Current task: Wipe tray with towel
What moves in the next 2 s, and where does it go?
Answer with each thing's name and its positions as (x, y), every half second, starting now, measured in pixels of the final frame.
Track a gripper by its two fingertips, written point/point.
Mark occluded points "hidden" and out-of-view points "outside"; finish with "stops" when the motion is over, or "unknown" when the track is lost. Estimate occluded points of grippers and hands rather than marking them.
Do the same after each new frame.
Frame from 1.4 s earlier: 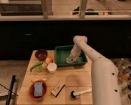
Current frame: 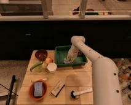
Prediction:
grey towel: (67, 61) (72, 60) (73, 58) (70, 58) (69, 59)
robot's right gripper: (70, 63)/(69, 63) (74, 63)/(74, 62) (75, 59)/(75, 59) (73, 58)/(72, 58) (71, 61)/(71, 61)

